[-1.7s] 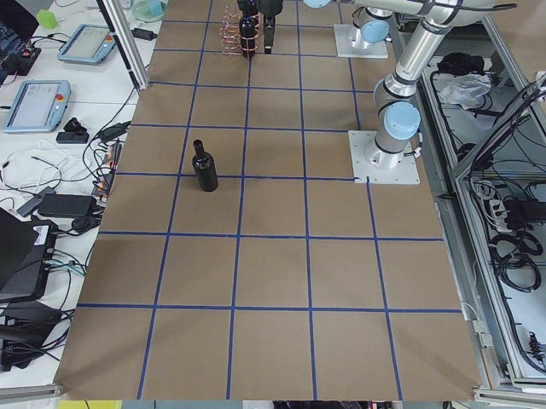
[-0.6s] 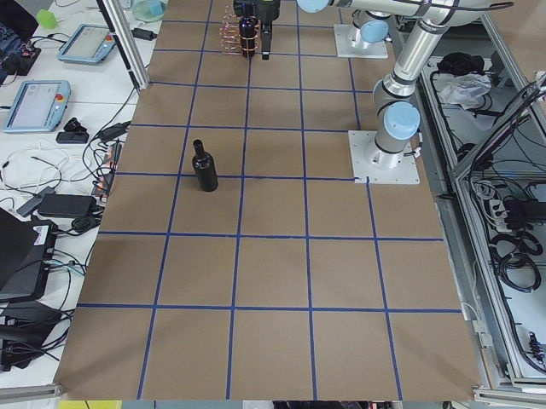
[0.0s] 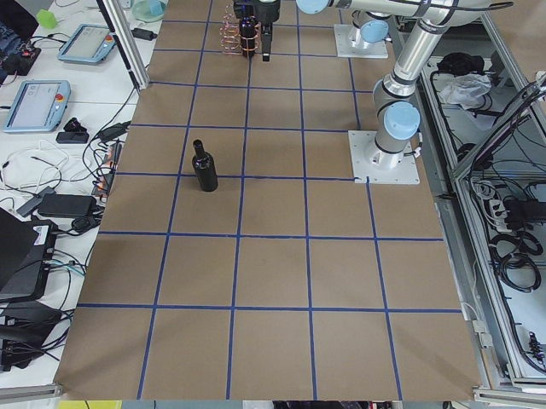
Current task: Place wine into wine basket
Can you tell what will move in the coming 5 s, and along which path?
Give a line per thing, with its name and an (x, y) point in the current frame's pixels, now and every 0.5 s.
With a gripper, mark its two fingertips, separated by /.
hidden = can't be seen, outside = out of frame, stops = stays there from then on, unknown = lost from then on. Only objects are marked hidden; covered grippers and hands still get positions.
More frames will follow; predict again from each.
dark wine bottle: (204, 169) (204, 169) (204, 169) (204, 169) (204, 169) (204, 169) (204, 169) (204, 169) (204, 169) (204, 168) (208, 152)
robot's left gripper: (266, 61)/(267, 44) (257, 68)/(258, 50) (241, 92)/(243, 73) (222, 116)/(227, 95) (201, 138)/(207, 116) (195, 152)/(202, 131) (196, 159)/(202, 140) (197, 161)/(202, 143) (198, 160)/(202, 145) (199, 160)/(201, 146) (203, 156)/(204, 149)

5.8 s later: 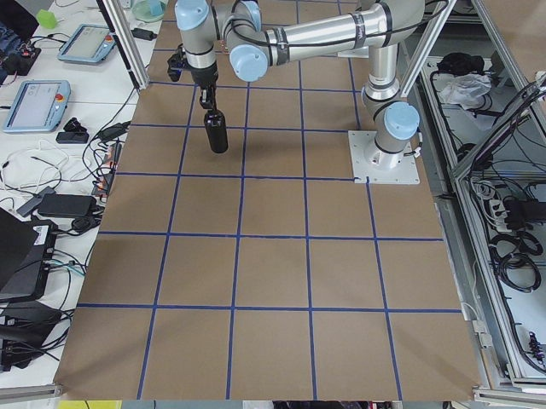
dark wine bottle: (215, 128) (241, 95) (255, 81) (262, 78) (269, 76) (271, 76) stops
robot's left gripper: (213, 113)/(214, 106) (240, 76)/(242, 70) (259, 60)/(262, 55) (269, 59)/(271, 54) (271, 59)/(274, 55) (274, 62)/(276, 58) (274, 62)/(277, 57) (274, 62)/(278, 56) (268, 53)/(275, 39) (252, 45)/(256, 28) (241, 68)/(241, 50)
robot's right gripper: outside outside outside outside outside outside outside outside outside outside (270, 28)/(273, 15)

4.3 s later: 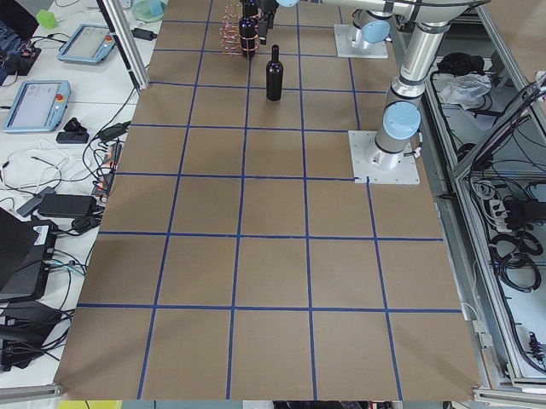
dark wine bottle: (274, 77) (274, 77) (274, 77) (274, 77) (274, 77) (274, 77) (274, 77) (274, 77) (275, 60) (275, 37) (276, 13)
robot's left gripper: (258, 42)/(263, 26) (242, 63)/(242, 45) (242, 75)/(240, 57) (243, 78)/(240, 60) (244, 80)/(242, 62) (246, 84)/(243, 66) (248, 86)/(244, 68) (248, 85)/(245, 67) (248, 86)/(245, 67) (249, 84)/(246, 66) (251, 77)/(249, 59)
robot's right gripper: outside (271, 16)/(272, 4) (272, 49)/(274, 34) (274, 53)/(276, 38) (274, 55)/(276, 41) (274, 57)/(276, 45) (275, 58)/(276, 48) (276, 58)/(277, 51) (276, 58)/(276, 53) (276, 39)/(277, 35) outside

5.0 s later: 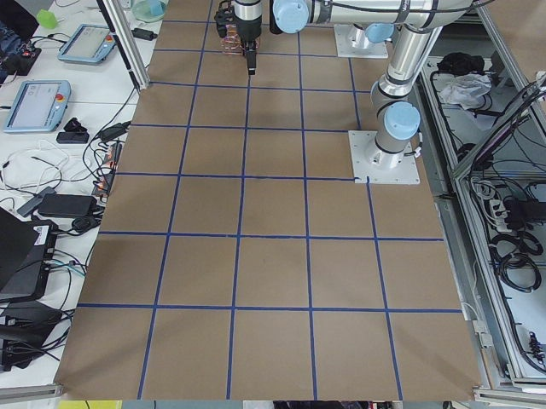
dark wine bottle: (276, 11) (258, 9) (241, 6) (231, 8) (231, 15) (232, 20) (232, 23) stops
robot's left gripper: (251, 76)/(249, 58) (255, 68)/(254, 50) (258, 66)/(257, 48) (260, 67)/(259, 49) stops

